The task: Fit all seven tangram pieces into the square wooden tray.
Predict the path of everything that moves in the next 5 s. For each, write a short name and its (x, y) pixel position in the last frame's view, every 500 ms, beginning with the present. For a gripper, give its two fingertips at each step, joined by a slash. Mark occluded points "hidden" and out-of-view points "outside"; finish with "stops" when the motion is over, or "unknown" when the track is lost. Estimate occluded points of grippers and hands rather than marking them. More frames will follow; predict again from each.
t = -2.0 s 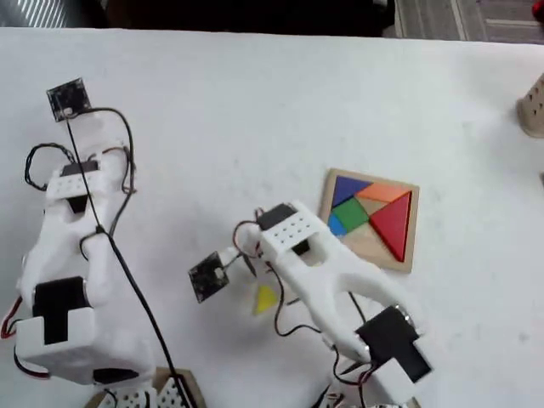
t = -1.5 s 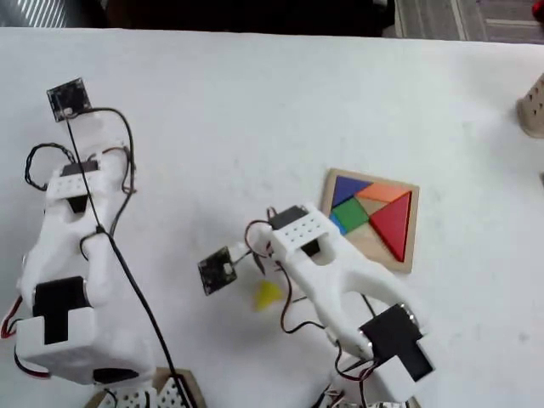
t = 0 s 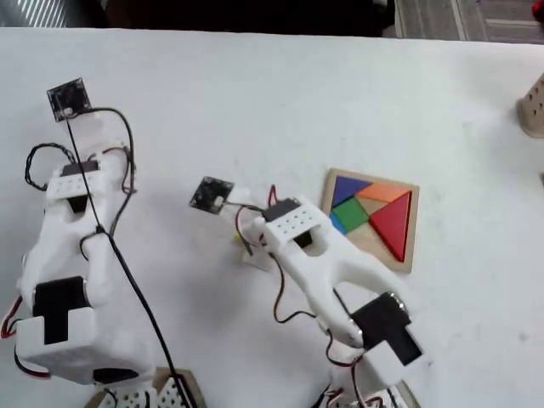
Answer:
yellow triangle tangram piece: (270, 242) (278, 240) (278, 240) (281, 237) (282, 235) (281, 235) (280, 232) (276, 223) (274, 211) (271, 204) (269, 203)
left gripper: (100, 183)/(115, 178) (100, 183)/(115, 178) (114, 181)/(128, 178) (132, 183)/(147, 182) (143, 184)/(158, 184) stops
right gripper: (269, 270)/(291, 230) (271, 262)/(298, 231) (269, 260)/(299, 231) (269, 255)/(301, 229) (267, 252)/(301, 227) (263, 250)/(299, 226) (262, 244)/(297, 221) (264, 240)/(297, 213) (270, 241)/(301, 209) (268, 239)/(301, 207) (266, 228)/(301, 201)

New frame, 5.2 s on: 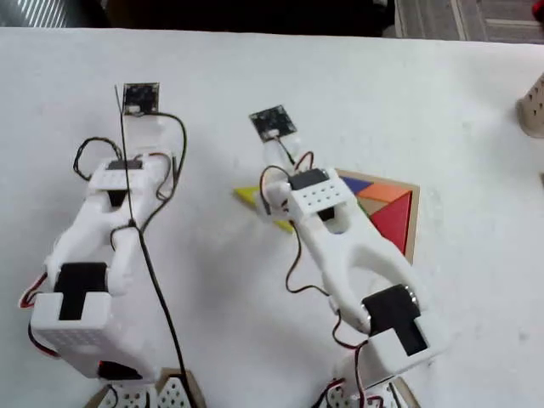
yellow triangle tangram piece: (269, 203) (269, 203) (269, 203) (269, 203) (268, 205) (266, 207) (266, 207) (254, 202) (249, 196) (243, 187) (241, 185)
left gripper: (143, 184)/(158, 184) (143, 184)/(158, 184) (143, 184)/(158, 184) (143, 184)/(158, 184) (143, 184)/(158, 184) (143, 184)/(158, 184) (143, 184)/(158, 184) (143, 184)/(158, 184) (143, 184)/(158, 184) (143, 184)/(158, 184) (152, 188)/(171, 187)
right gripper: (267, 222)/(303, 198) (261, 217)/(297, 196) (252, 229)/(286, 197) (256, 231)/(286, 197) (261, 230)/(283, 194) (263, 229)/(280, 190) (263, 228)/(278, 189) (265, 224)/(278, 187) (265, 222)/(277, 185) (269, 216)/(285, 183) (293, 224)/(318, 198)

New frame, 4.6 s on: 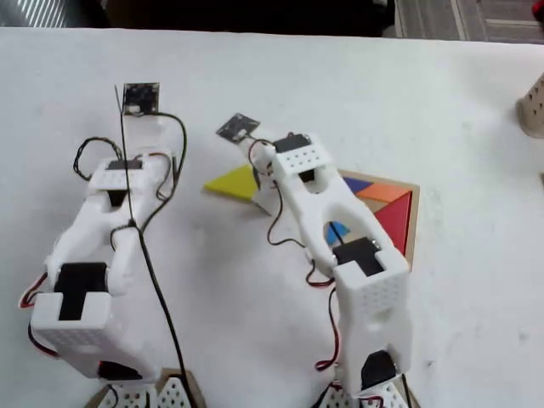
yellow triangle tangram piece: (241, 185) (241, 185) (241, 185) (241, 185) (241, 185) (241, 185) (241, 188) (241, 186) (244, 185) (257, 188) (258, 189)
left gripper: (143, 184)/(158, 184) (154, 189)/(174, 188) (210, 189)/(251, 167) (225, 185)/(269, 157) (223, 195)/(266, 168) (224, 193)/(269, 167) (226, 202)/(269, 179) (216, 203)/(259, 178) (189, 203)/(229, 173) (201, 200)/(237, 180) (234, 182)/(256, 174)
right gripper: (270, 214)/(287, 183) (299, 227)/(326, 201) (306, 229)/(334, 206) stops

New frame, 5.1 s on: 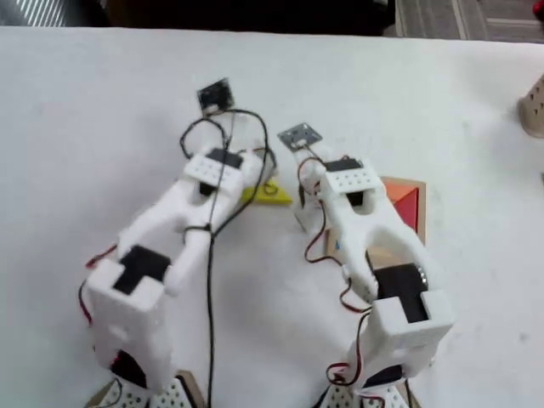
yellow triangle tangram piece: (258, 190) (249, 205) (226, 228) (218, 233) stops
left gripper: (241, 178)/(259, 173) (252, 197)/(268, 194) (240, 223)/(252, 225) (228, 230)/(246, 229) (219, 230)/(259, 214) (211, 230)/(272, 200) (208, 231)/(268, 199) (207, 231)/(266, 201) (204, 233)/(265, 203) (201, 236)/(261, 206) (197, 240)/(258, 209)

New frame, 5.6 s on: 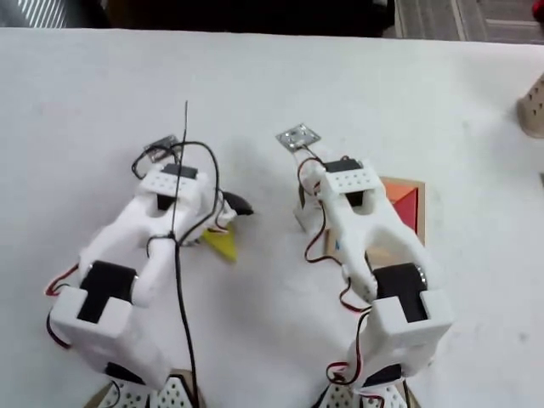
yellow triangle tangram piece: (217, 234) (212, 228) (216, 220) (218, 214) (218, 214) (218, 214) (219, 214) (219, 215) (216, 212) (216, 212) (214, 207)
left gripper: (192, 244)/(253, 212) (191, 236)/(234, 221) (194, 216)/(249, 214) (193, 199)/(258, 205) (194, 203)/(259, 209) (199, 214)/(263, 221) (198, 215)/(263, 223) (196, 217)/(258, 224) (198, 216)/(243, 222) (198, 216)/(243, 222) (190, 210)/(230, 215)

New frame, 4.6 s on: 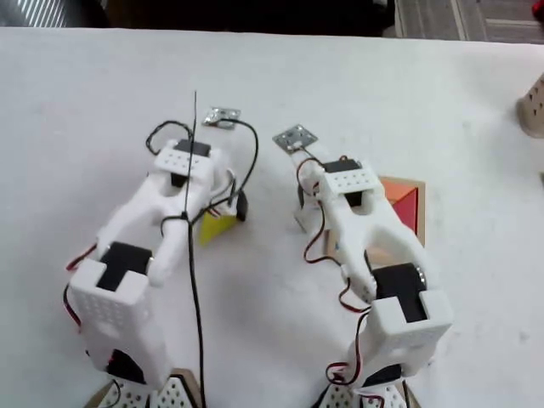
yellow triangle tangram piece: (216, 212) (213, 206) stops
left gripper: (198, 216)/(243, 222) (189, 209)/(228, 214) (187, 205)/(231, 210) (189, 202)/(241, 207) (191, 199)/(251, 203) (197, 196)/(256, 206) (197, 201)/(251, 212) (196, 209)/(247, 220) (191, 199)/(246, 210) (196, 207)/(248, 219) (200, 206)/(256, 219)

